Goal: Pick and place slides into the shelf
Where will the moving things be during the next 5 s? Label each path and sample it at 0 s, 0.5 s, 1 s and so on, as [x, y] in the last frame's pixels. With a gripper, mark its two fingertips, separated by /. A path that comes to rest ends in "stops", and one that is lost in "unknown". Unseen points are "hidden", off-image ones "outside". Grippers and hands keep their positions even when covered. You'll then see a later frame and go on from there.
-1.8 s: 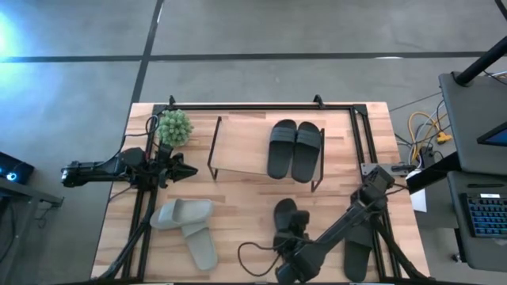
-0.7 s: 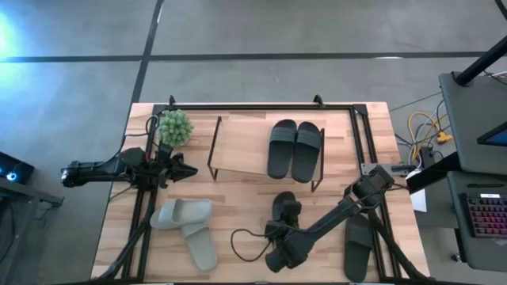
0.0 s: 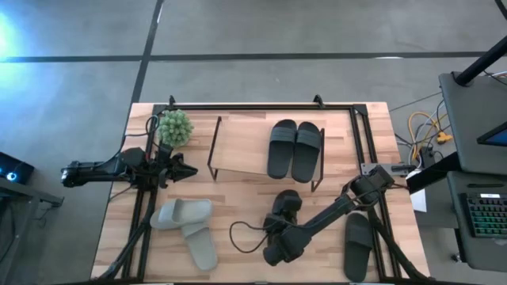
black slide sandal: [283, 221] [277, 224] [248, 218] [241, 183] [234, 149] [234, 142] [234, 144] [234, 144] [233, 144] [229, 144] [229, 144]
robot's right gripper: [280, 210]/[280, 209] [276, 212]/[276, 212] [249, 201]/[249, 201] [224, 145]/[224, 144] [232, 128]/[232, 128] [228, 133]/[228, 132] [226, 138]/[229, 132] [237, 145]/[240, 138] [248, 149]/[248, 147] [237, 153]/[237, 151] [252, 159]/[253, 157]

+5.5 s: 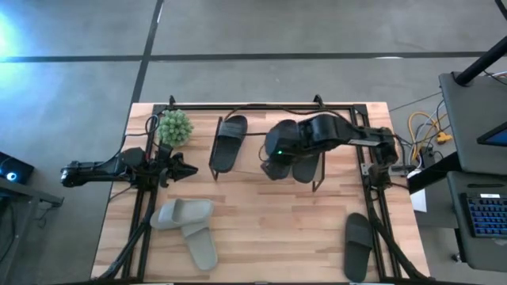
black slide sandal: [357, 247] [357, 247] [357, 247] [357, 247] [357, 247] [357, 248] [357, 248] [330, 242] [297, 234] [263, 226] [256, 202]
robot's right gripper: [275, 160]/[276, 159] [302, 214]/[307, 211] [339, 255]/[347, 249] [352, 258]/[359, 252] [354, 247]/[358, 238] [354, 240]/[359, 232] [357, 236]/[359, 231] [352, 240]/[354, 238] [317, 242]/[317, 242] [261, 215]/[261, 215] [252, 141]/[252, 141]

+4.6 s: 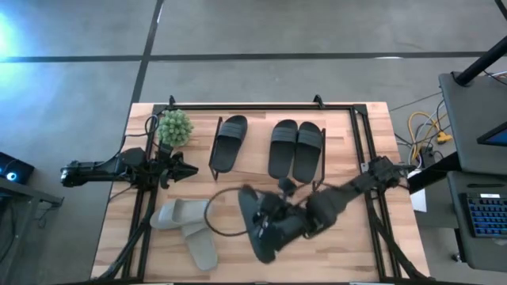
black slide sandal: [257, 224] [256, 197] [255, 170] [254, 142] [256, 149] [256, 153] stops
robot's right gripper: [256, 204]/[256, 204] [253, 132]/[253, 132] [258, 127]/[258, 127] [255, 134]/[256, 133] [257, 142]/[261, 136] [256, 139]/[260, 133] [255, 145]/[259, 138] [251, 148]/[257, 140] [253, 147]/[261, 135] [260, 151]/[267, 139] [257, 185]/[262, 175]

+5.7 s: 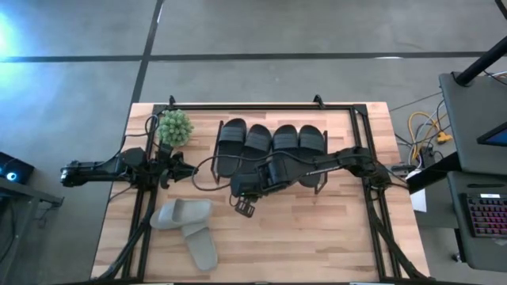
robot's left gripper: [197, 170]/[196, 171] [196, 170]/[196, 171] [196, 170]/[196, 171] [196, 170]/[196, 171] [194, 164]/[193, 166] [186, 157]/[184, 159] [183, 162]/[180, 163] [182, 162]/[179, 162] [182, 164]/[179, 165] stops
robot's right gripper: [245, 192]/[245, 192] [249, 184]/[249, 184] [246, 197]/[246, 197] [242, 196]/[246, 190] [241, 199]/[246, 190] [240, 196]/[245, 187] [240, 199]/[246, 191] [246, 201]/[252, 193] [241, 222]/[239, 208] [236, 228]/[234, 216] [237, 225]/[235, 215]

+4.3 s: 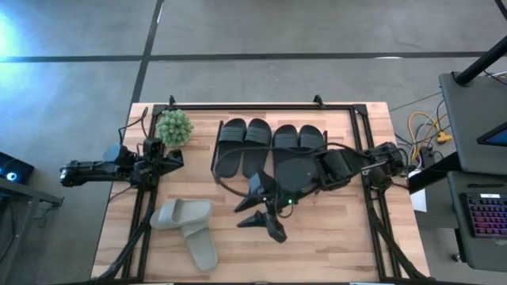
robot's left gripper: [182, 164]/[179, 166] [184, 166]/[181, 167] [184, 166]/[181, 167] [184, 165]/[182, 166] [193, 160]/[191, 161] [193, 152]/[192, 153] [188, 149]/[186, 151] [196, 166]/[196, 166] [179, 185]/[179, 185] [164, 194]/[164, 194] [171, 215]/[171, 215]
robot's right gripper: [241, 226]/[238, 213] [227, 230]/[226, 218] [267, 199]/[266, 189] [310, 192]/[304, 183] [308, 173]/[305, 164] [321, 165]/[318, 156] stops

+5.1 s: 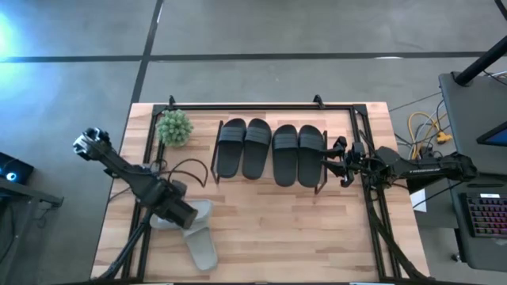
light grey slide sandal: [181, 214] [181, 214] [181, 214] [181, 214] [181, 214] [193, 210] [217, 218] [244, 229] [262, 230] [265, 226] [273, 214]
robot's left gripper: [174, 217]/[174, 217] [181, 221]/[188, 224] [169, 217]/[180, 220] [170, 216]/[179, 219] [170, 214]/[174, 216] [178, 207]/[178, 207] [211, 213]/[211, 213] [242, 211]/[242, 211] [260, 213]/[260, 213] [270, 206]/[270, 212] [271, 204]/[271, 215]

